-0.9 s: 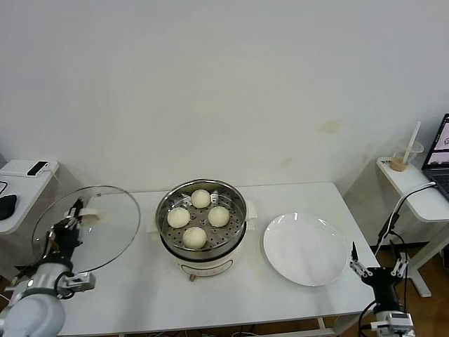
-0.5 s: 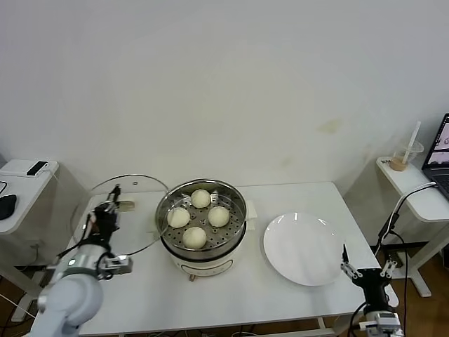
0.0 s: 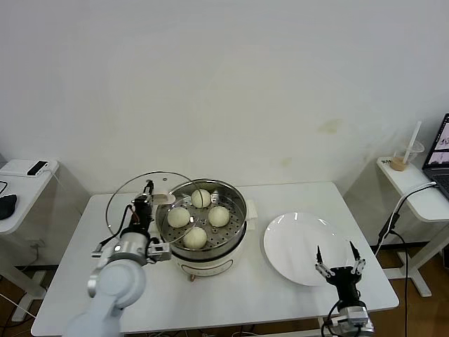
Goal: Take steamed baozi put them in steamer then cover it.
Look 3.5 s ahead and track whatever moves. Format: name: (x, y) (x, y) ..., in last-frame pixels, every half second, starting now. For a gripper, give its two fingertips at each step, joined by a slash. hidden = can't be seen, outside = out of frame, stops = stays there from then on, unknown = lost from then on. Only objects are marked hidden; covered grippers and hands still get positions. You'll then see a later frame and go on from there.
glass lid with cream handle: (154, 209) (184, 206) (197, 213) (200, 216) stops
robot's left gripper: (150, 184)/(150, 186) (176, 180)/(177, 182) (194, 186)/(195, 187) (199, 188)/(199, 190) (201, 188)/(201, 190) (201, 189)/(201, 191) (199, 184)/(202, 197) (195, 187)/(202, 208)
robot's right gripper: (354, 242)/(323, 245) (335, 242)/(306, 246) (329, 244)/(300, 249) (324, 244)/(296, 249) (322, 244)/(294, 249) (320, 244)/(292, 250) (319, 245)/(291, 251) (323, 248)/(294, 254)

